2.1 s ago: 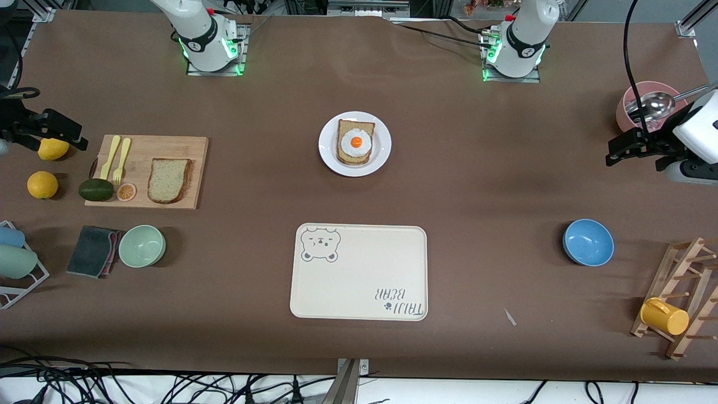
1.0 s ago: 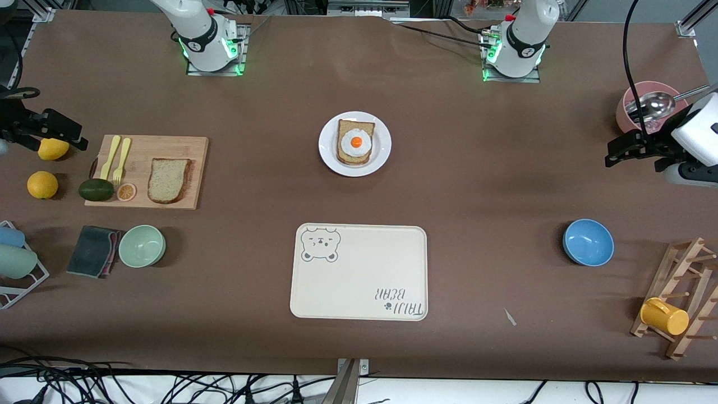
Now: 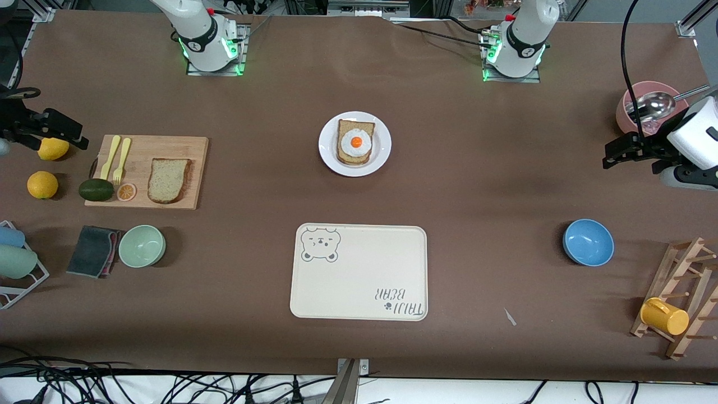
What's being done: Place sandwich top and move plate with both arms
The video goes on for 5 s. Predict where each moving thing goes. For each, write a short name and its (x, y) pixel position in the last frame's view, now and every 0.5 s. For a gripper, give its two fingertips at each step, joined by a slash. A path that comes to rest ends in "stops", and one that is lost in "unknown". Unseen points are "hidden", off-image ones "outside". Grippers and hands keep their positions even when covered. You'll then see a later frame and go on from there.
robot's right gripper: (41, 146)/(85, 146) (43, 144)/(86, 144) (67, 154)/(106, 155) (111, 183)/(145, 187) (143, 184)/(175, 189) (154, 186)/(182, 193) (163, 191)/(182, 196) (169, 191)/(180, 194) (171, 192)/(178, 194) (170, 192)/(173, 193) (166, 191)/(170, 192)

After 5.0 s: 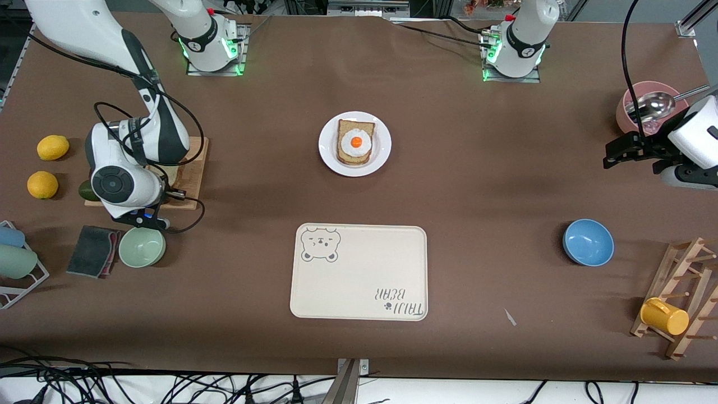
plain bread slice: (163, 177) (197, 170) (275, 138) (338, 134) (354, 135) hidden hidden (350, 136) stops
robot's left gripper: (606, 164)/(652, 169) (606, 164)/(652, 168) (606, 164)/(652, 168) (606, 164)/(652, 168) (606, 164)/(652, 168) (606, 164)/(652, 168) (608, 164)/(654, 168) (607, 165)/(653, 169) (607, 164)/(653, 169) (597, 156)/(641, 161) (574, 152)/(605, 158)
robot's right gripper: (166, 191)/(170, 192) (205, 179)/(209, 180) (279, 153)/(283, 154) (340, 149)/(343, 151) (355, 148)/(359, 150) (353, 145)/(360, 148) (341, 147)/(368, 157) (296, 164)/(329, 176) (199, 193)/(235, 200) (123, 179)/(165, 183) (74, 154)/(116, 159)

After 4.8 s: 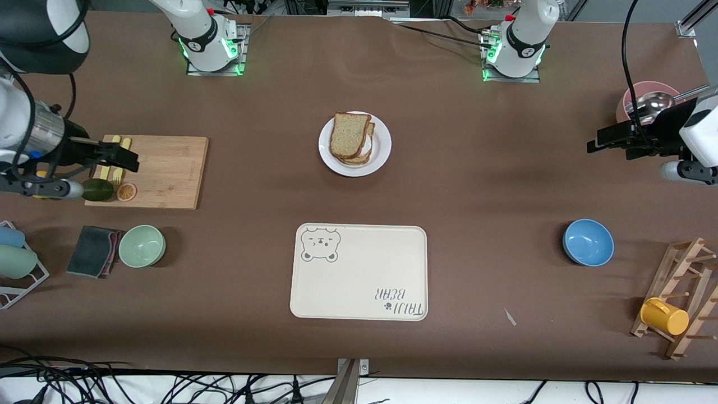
robot's left gripper: (589, 148)/(625, 154) (541, 163)/(567, 168) (499, 171)/(518, 176) (450, 169)/(464, 177) (421, 162)/(434, 170) (405, 149)/(415, 158) (403, 143)/(409, 156) (388, 140)/(396, 153) (388, 141)/(396, 153) (384, 142)/(393, 152) (381, 142)/(386, 148)
robot's right gripper: (94, 163)/(136, 168) (49, 142)/(91, 148) (50, 146)/(92, 149) (43, 143)/(86, 147) (49, 144)/(92, 146) stops

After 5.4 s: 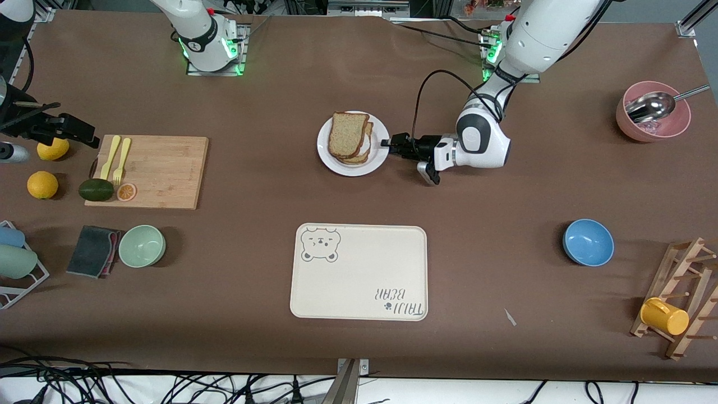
plain bread slice: (348, 135) (348, 135) (348, 135) (348, 135) (347, 137) (347, 141) (352, 158) (357, 183) (358, 213) (357, 236) (353, 245)
white round plate: (353, 144) (353, 144) (353, 144) (353, 144) (353, 144) (353, 147) (359, 164) (365, 190) (368, 219) (368, 241) (363, 249)
bread slice with fried egg: (353, 141) (353, 141) (353, 141) (353, 141) (353, 143) (353, 146) (358, 163) (364, 187) (367, 216) (367, 238) (363, 247)
robot's left gripper: (381, 143)/(386, 149) (378, 145)/(383, 150) (379, 146)/(382, 149) (379, 146)/(382, 149) (380, 148)/(381, 148) (381, 151)/(382, 151) (386, 162)/(386, 162) (397, 189)/(397, 190) (406, 218)/(407, 218) (395, 236)/(395, 236) (392, 252)/(393, 252)

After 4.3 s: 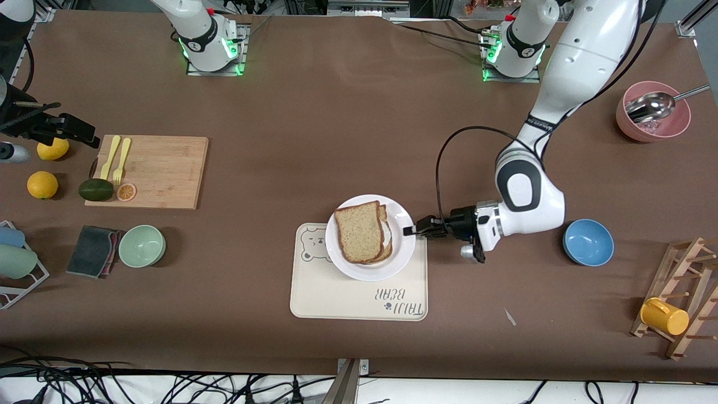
plain bread slice: (359, 232) (355, 241) (350, 251) (346, 260) stops
white round plate: (370, 237) (365, 246) (361, 254) (356, 263) stops
bread slice with fried egg: (369, 235) (365, 243) (360, 251) (356, 260) stops
robot's left gripper: (404, 232)/(404, 232) (392, 246)/(392, 246) (391, 256)/(392, 256) (386, 255)/(387, 255) (385, 258)/(388, 258) (392, 261)/(400, 262) (421, 236)/(434, 243) (483, 196)/(507, 209) (545, 174)/(580, 187) (608, 159)/(651, 168) (621, 165)/(668, 171)

